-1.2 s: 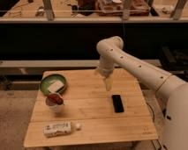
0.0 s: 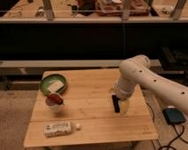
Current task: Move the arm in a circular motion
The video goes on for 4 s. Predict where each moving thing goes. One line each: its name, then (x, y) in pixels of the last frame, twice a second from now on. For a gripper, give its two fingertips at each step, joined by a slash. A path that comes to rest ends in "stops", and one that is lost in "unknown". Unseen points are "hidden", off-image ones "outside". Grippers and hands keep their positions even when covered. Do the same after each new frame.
robot gripper with yellow fingers: (123, 114)/(110, 92) (107, 111)/(93, 90) (97, 103)/(83, 84) (99, 92)/(85, 75) (108, 89)/(94, 73) (119, 95)/(106, 77) (122, 106)/(108, 86) (120, 114)/(105, 92) (108, 114)/(93, 92)

